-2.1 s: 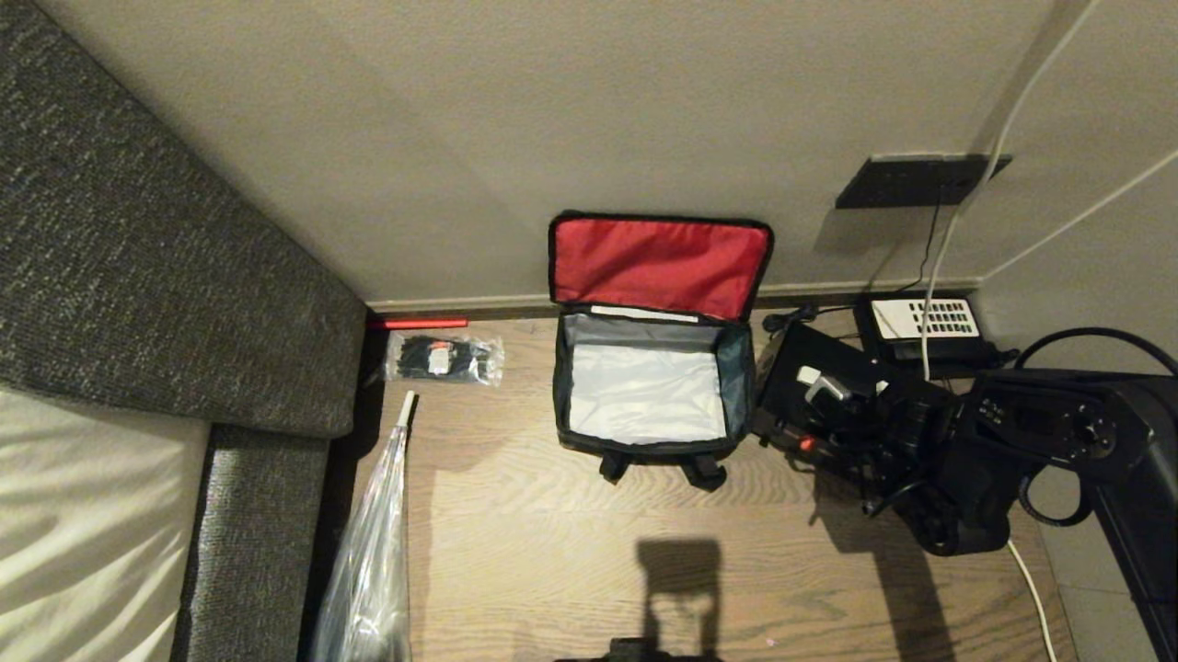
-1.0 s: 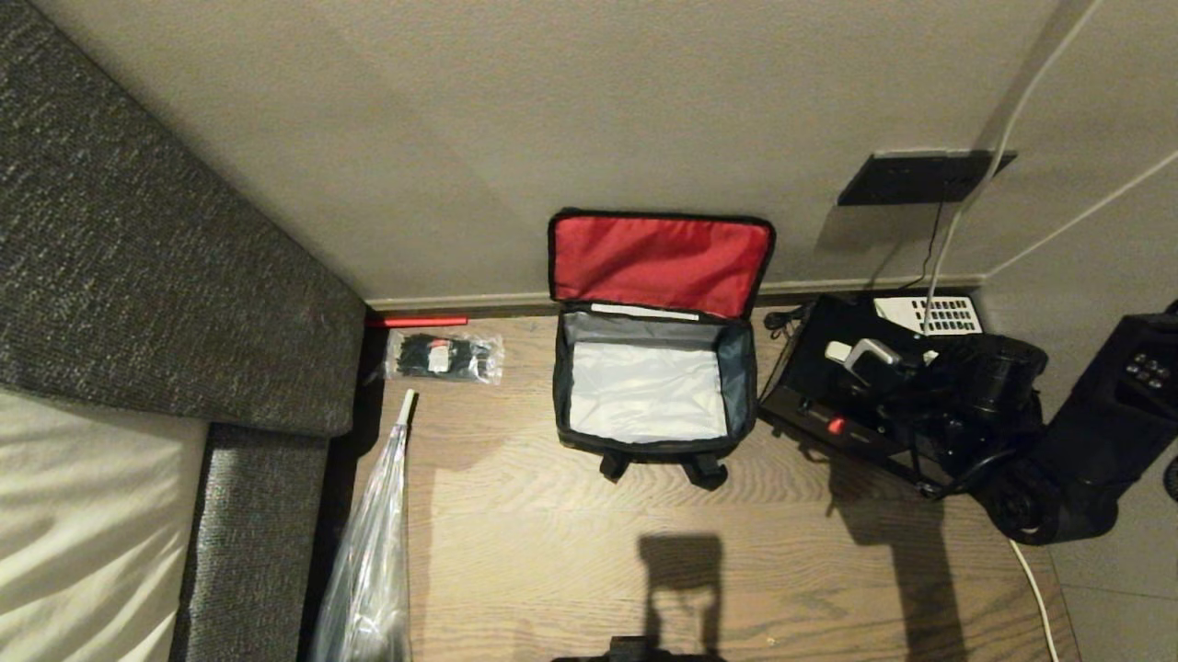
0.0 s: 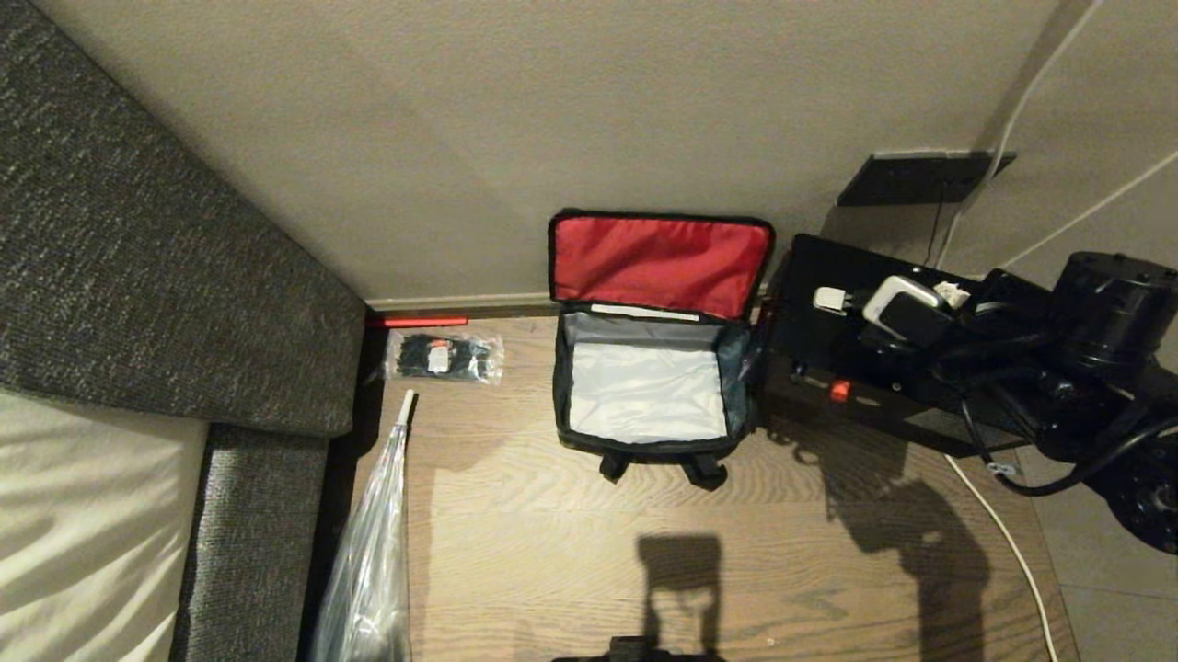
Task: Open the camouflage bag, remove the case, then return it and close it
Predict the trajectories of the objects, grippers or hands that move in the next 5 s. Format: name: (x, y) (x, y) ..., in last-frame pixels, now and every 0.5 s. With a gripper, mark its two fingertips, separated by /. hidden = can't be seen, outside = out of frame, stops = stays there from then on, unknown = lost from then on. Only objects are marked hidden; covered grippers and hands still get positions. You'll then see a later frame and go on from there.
black case with handle: (883, 355) (842, 355) (790, 358) (736, 360) (687, 371) (660, 377) (661, 376) (673, 371) (666, 368) stops
robot's right gripper: (948, 278)/(955, 270) (880, 285)/(887, 275) (815, 287)/(821, 277) (750, 292)/(755, 282) (703, 315)/(707, 305) (667, 318)/(671, 309) (674, 311)/(677, 302) (678, 302)/(681, 293) (672, 289)/(677, 280) (655, 296)/(659, 287) (660, 306)/(663, 297)

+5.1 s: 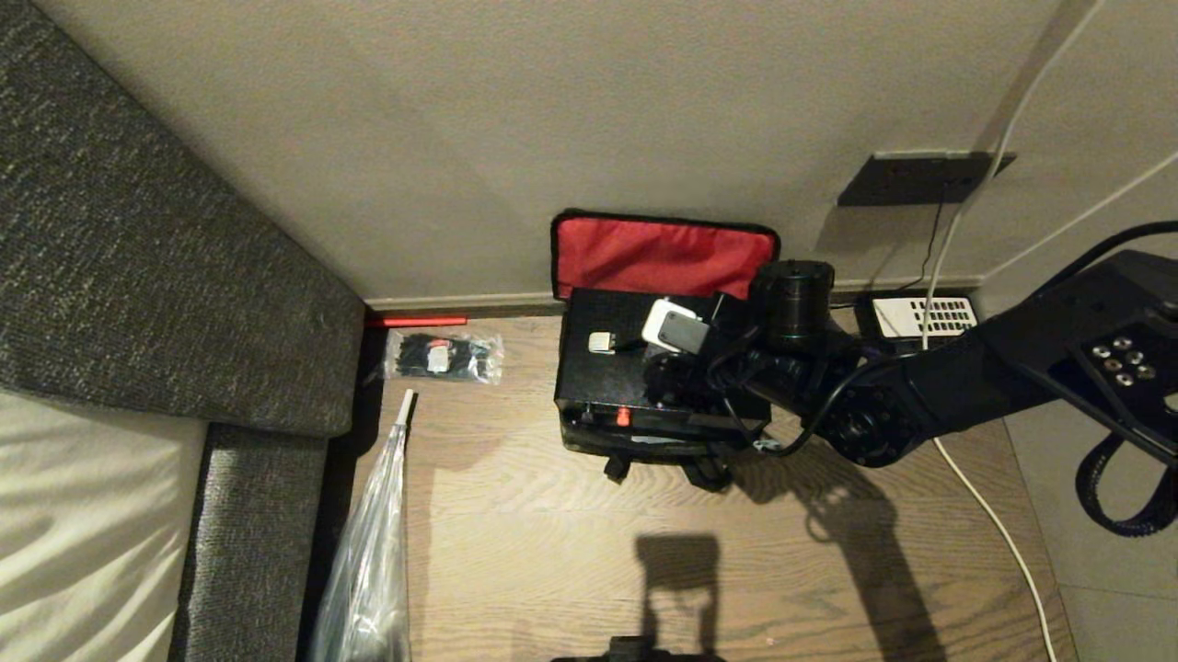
black case with handle: (663, 370) (659, 380) (653, 395) (655, 402) stops
robot's right gripper: (661, 307)/(665, 299) (655, 321)/(658, 313) (649, 347)/(653, 340) (650, 370)/(656, 358) (655, 405)/(676, 359) (723, 404)/(744, 366) (835, 429)/(837, 428) (907, 483)/(909, 483) (883, 371)/(903, 383) (807, 267)/(848, 298) (766, 247)/(806, 281)

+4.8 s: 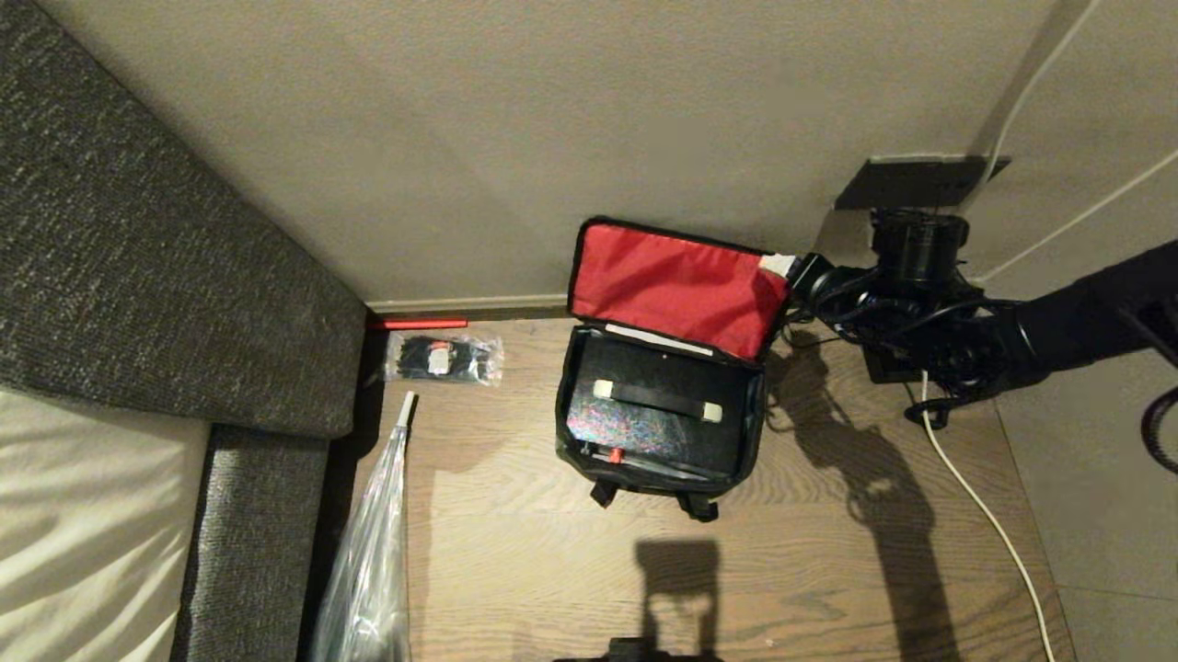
camouflage bag with red lining: (672, 364) (670, 364) (670, 364) (669, 367) (661, 394) (656, 409) stops
robot's right gripper: (767, 249)/(807, 283) (779, 253)/(821, 283) (768, 238)/(802, 274) (768, 216)/(784, 265) (757, 275)/(776, 334) (754, 331)/(790, 390) (865, 371)/(878, 400) (1099, 550)/(1101, 550) outside outside outside

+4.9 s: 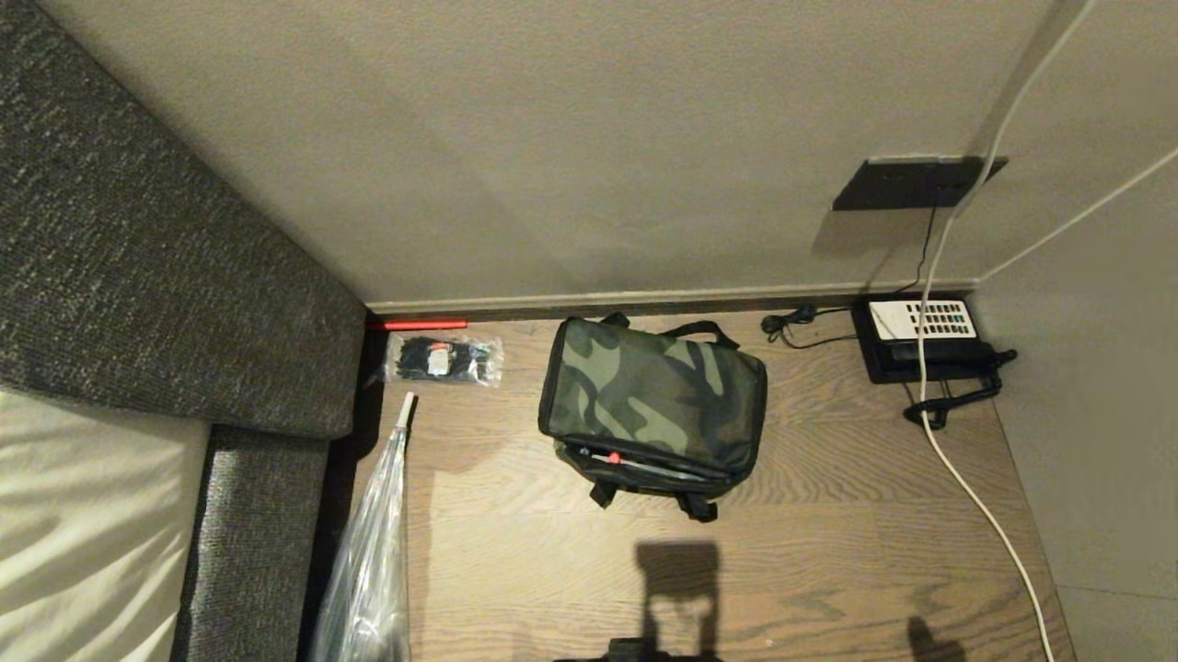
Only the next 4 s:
black case with handle: (657, 408) (657, 408) (657, 408) (655, 416) (652, 441) (650, 465) (648, 491) (648, 516) (646, 539)
camouflage bag with red lining: (655, 410) (655, 410) (655, 410) (653, 415) (650, 440) (648, 463) (646, 489) (646, 515) (644, 539)

